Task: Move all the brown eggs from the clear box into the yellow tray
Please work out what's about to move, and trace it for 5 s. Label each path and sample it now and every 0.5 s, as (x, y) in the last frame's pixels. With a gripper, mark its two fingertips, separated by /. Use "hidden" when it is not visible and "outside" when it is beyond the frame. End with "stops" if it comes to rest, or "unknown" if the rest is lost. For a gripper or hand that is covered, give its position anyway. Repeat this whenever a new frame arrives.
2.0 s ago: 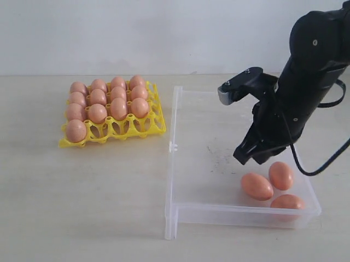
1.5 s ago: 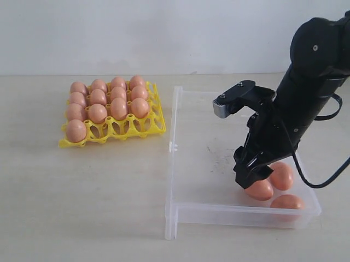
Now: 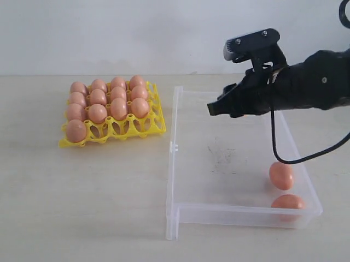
brown egg: hidden hidden (93, 104) (92, 112) (93, 115) (96, 116) (104, 117) stops
yellow egg tray: (113, 115) (113, 115) (113, 115) (113, 115) (114, 114) (117, 111) (120, 107) stops
robot's right gripper: (220, 106)/(240, 98) (120, 64)/(138, 55) (83, 101)/(97, 92) (76, 118)/(89, 108) (81, 120)/(94, 111) (82, 121)/(99, 111) (89, 111)/(108, 102) (90, 81)/(100, 79) (80, 23)/(80, 23) (190, 1)/(190, 1) (277, 66)/(277, 66)

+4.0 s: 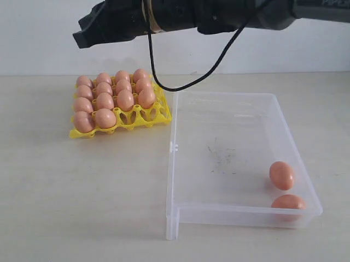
robot's right gripper: (80, 23)/(80, 23) (190, 1)/(190, 1) (277, 66)/(277, 66) (267, 112)/(267, 112) (261, 159)/(280, 149) (267, 160)/(287, 149) (283, 158)/(304, 145) (284, 160)/(305, 147) (287, 172)/(310, 161) (273, 175)/(296, 166) (271, 188)/(290, 171)

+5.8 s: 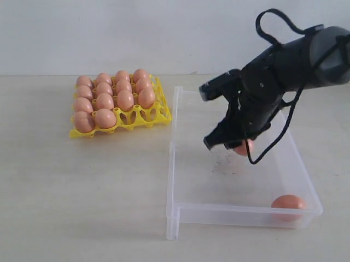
brown egg: (242, 144) (200, 95) (133, 54) (123, 90) (124, 101) (124, 104) (125, 108) (125, 110) (126, 113) stops
robot's right gripper: (231, 149)/(248, 139) (192, 89)/(211, 84) (119, 52)/(138, 45) (109, 95)/(124, 87) (112, 104)/(127, 96) (114, 106)/(128, 98) (113, 107)/(132, 98) (115, 76)/(135, 70) (268, 108)/(268, 108) (283, 158)/(283, 158) (300, 198)/(293, 169)

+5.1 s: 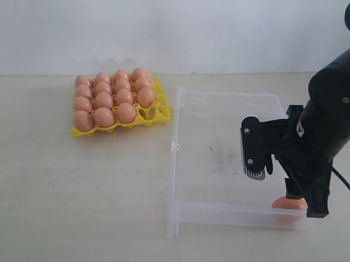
brown egg: (288, 207) (286, 206) (283, 206) (279, 202) (272, 195) (237, 113) (184, 72) (151, 89) (146, 104) (146, 106) (147, 109)
robot's right gripper: (294, 196)/(287, 162) (292, 205)/(283, 171) (298, 226)/(288, 193) (285, 224)/(276, 191) (270, 211)/(269, 187) (231, 133)/(245, 116) (170, 52)/(190, 45) (131, 90)/(145, 85) (136, 99)/(150, 94) (138, 100)/(152, 95) (135, 101)/(150, 97)

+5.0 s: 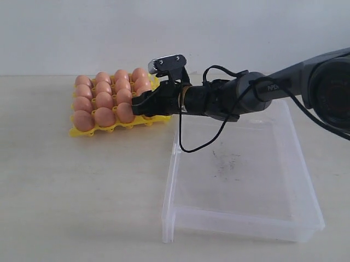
robot's right gripper: (135, 101)/(150, 97) (131, 102)/(148, 98) (139, 78)/(154, 74) (169, 65)/(169, 65) (183, 97)/(183, 97) (183, 96)/(183, 96) outside outside outside outside outside

